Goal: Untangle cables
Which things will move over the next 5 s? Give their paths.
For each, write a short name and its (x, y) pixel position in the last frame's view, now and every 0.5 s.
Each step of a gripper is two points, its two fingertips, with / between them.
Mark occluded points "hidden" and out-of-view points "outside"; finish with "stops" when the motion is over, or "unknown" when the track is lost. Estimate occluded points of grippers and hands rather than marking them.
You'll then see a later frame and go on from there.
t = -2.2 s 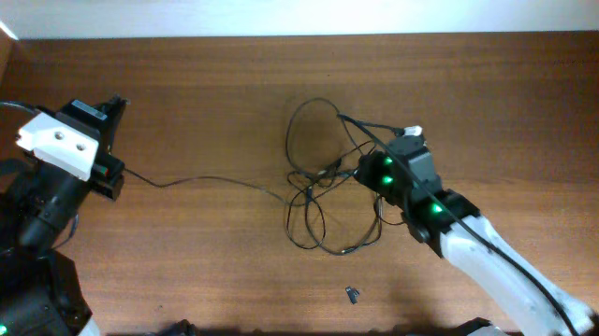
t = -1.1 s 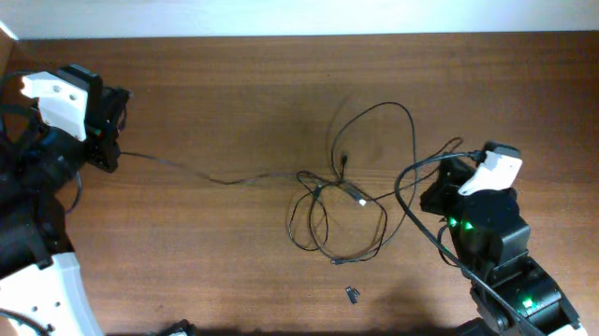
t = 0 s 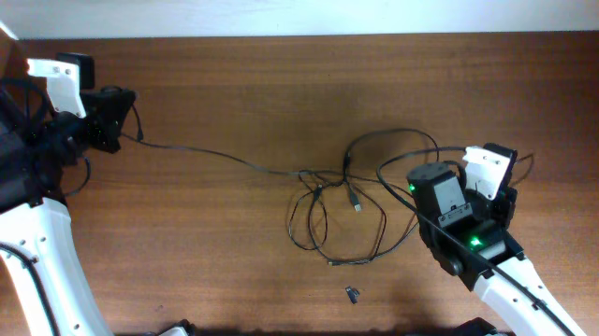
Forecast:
black USB cable with silver plugs: (314, 173) (314, 144) (334, 122) (346, 106) (346, 99) (338, 91) (328, 84) stops
thick black cable: (374, 193) (374, 193) (374, 193) (374, 193) (374, 193) (374, 193) (374, 193) (374, 193) (374, 193) (374, 193) (425, 175)
thin black cable: (333, 216) (333, 216) (333, 216) (333, 216) (333, 216) (333, 216) (333, 216) (333, 216) (333, 216) (333, 216) (362, 214)
robot's left gripper: (133, 95)/(133, 95) (140, 97)/(140, 97) (200, 65)/(200, 65) (211, 62)/(211, 62) (198, 45)/(198, 45) (184, 77)/(219, 84) (187, 104)/(220, 95) (158, 107)/(200, 105) (232, 123)/(269, 145) stops
robot's right gripper: (508, 175)/(508, 175) (537, 132)/(537, 132) (507, 89)/(507, 89) (523, 92)/(524, 92) (526, 63)/(526, 63) (498, 78)/(520, 93) (485, 86)/(521, 107) (501, 106)/(550, 123) (446, 159)/(487, 171) (419, 180)/(430, 182) (451, 146)/(451, 146)

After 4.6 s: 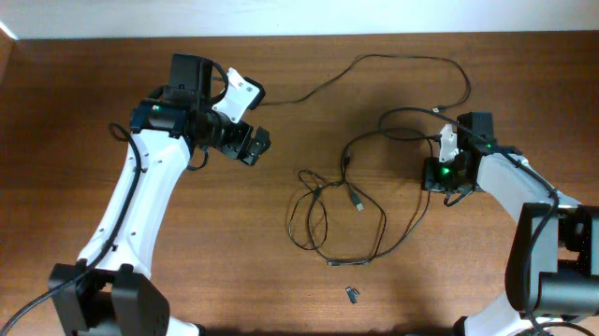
thick black cable: (374, 193) (438, 170) (475, 148) (473, 127) (473, 99) (473, 84) (470, 75) (470, 73) (463, 75) (385, 130) (332, 137)
thin black cable: (333, 216) (369, 213) (391, 213) stops
robot's left gripper: (232, 123)/(269, 145) (232, 123)/(269, 145) (231, 123)/(269, 145) (233, 123)/(270, 145) (303, 142)/(329, 171) (322, 138)/(338, 175) (353, 143)/(342, 195) (385, 184)/(366, 228) (372, 203)/(372, 203) (288, 190)/(288, 190) (265, 166)/(265, 166)
robot's right gripper: (426, 181)/(426, 181) (472, 129)/(472, 129) (514, 137)/(514, 137) (527, 105)/(528, 105) (520, 50)/(520, 50) (532, 34)/(532, 34) outside outside outside (470, 13)/(471, 15) (442, 52)/(449, 64)

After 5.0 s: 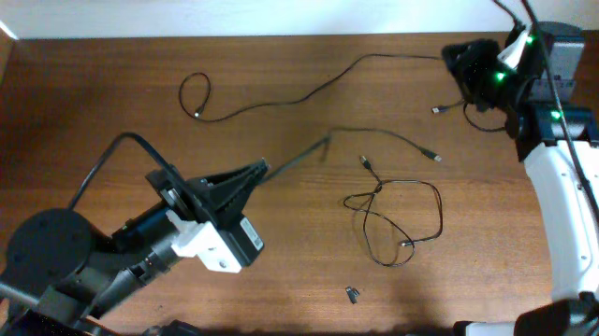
thick black cable: (332, 137) (314, 129) (310, 130) (306, 132) (312, 136) (332, 144) (342, 145) stops
robot's left gripper: (265, 166)/(265, 166) (258, 127)/(258, 127) (254, 116)/(254, 116) (237, 116)/(237, 116) (235, 115)/(235, 115) (221, 135)/(221, 135) (186, 160)/(186, 160) (180, 171)/(183, 172) (161, 154)/(197, 169) (142, 105)/(186, 122) (234, 136)/(267, 160)
robot's right gripper: (442, 52)/(449, 64) (391, 107)/(415, 127) (398, 130)/(439, 125) (384, 154)/(414, 142) (403, 145)/(404, 145) (477, 149)/(477, 149) (503, 142)/(503, 142) (511, 133)/(511, 133) (505, 134)/(516, 135) (538, 98)/(568, 98) (430, 162)/(471, 154)

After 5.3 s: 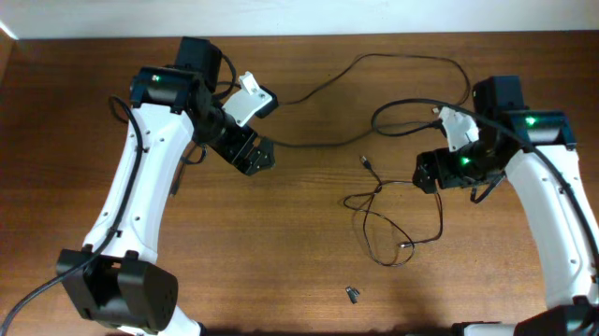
thin black cable: (392, 216) (392, 216) (392, 216) (395, 202) (402, 168) (409, 133) (405, 106) (431, 82) (442, 58) (442, 55) (442, 52)
robot's left gripper: (241, 138)/(273, 164) (241, 137)/(273, 163) (240, 137)/(273, 163) (240, 137)/(273, 163) (240, 137)/(273, 163) (241, 135)/(273, 162) (302, 140)/(326, 172) (341, 126)/(363, 164) (369, 109)/(403, 147) (384, 114)/(422, 148) (410, 119)/(442, 149)
robot's right gripper: (415, 181)/(454, 175) (366, 168)/(399, 156) (367, 181)/(390, 172) (373, 177)/(373, 176) (410, 105)/(410, 105) (448, 72)/(448, 72) (442, 60)/(442, 60) (478, 40)/(478, 40) (498, 33)/(498, 33) stops

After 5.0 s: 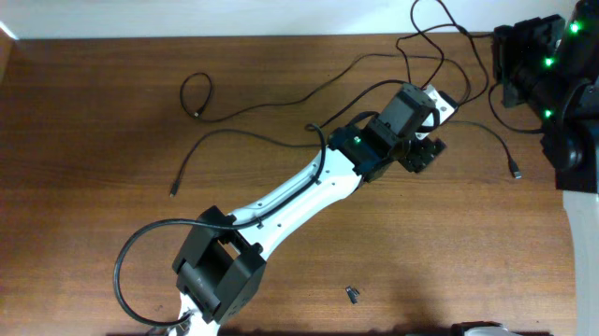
thin black cable: (442, 51) (441, 51) (451, 64) (431, 96) (368, 129) (353, 144) (348, 160) (345, 176) (344, 183) (344, 192) (343, 194)
robot's left gripper: (412, 120)/(440, 147) (416, 132)/(428, 144) (412, 148)/(412, 148) (238, 94)/(238, 94) (82, 132)/(82, 132) (82, 148)/(82, 148) (107, 164)/(107, 164) (138, 183)/(138, 183) (147, 200)/(147, 200) (125, 212)/(164, 193) (110, 173)/(157, 160)
robot's right gripper: (498, 31)/(498, 31) (498, 31)/(498, 31) (500, 37)/(500, 37) (590, 106)/(590, 106) outside outside (574, 173)/(574, 173) (551, 191)/(551, 191) (540, 205)/(540, 205) (529, 196)/(544, 223) (531, 152)/(568, 187)

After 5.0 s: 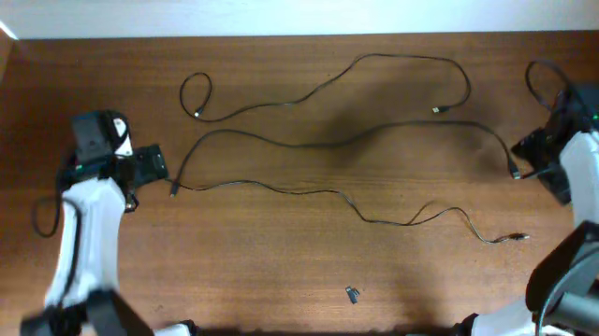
robot's left gripper: (110, 179)/(157, 165) (154, 157)/(208, 164) (149, 156)/(205, 158) (150, 157)/(205, 158) (149, 157)/(204, 159) (118, 165)/(183, 161) (139, 196)/(196, 190) (157, 206)/(208, 205) stops
robot's right gripper: (529, 160)/(564, 195) (511, 115)/(573, 127) (490, 108)/(547, 116) (490, 103)/(545, 109) (490, 103)/(545, 109) (490, 103)/(545, 109) (489, 103)/(544, 110) (489, 103)/(545, 110) (489, 103)/(545, 110) (489, 103)/(545, 110) (455, 135)/(507, 134)

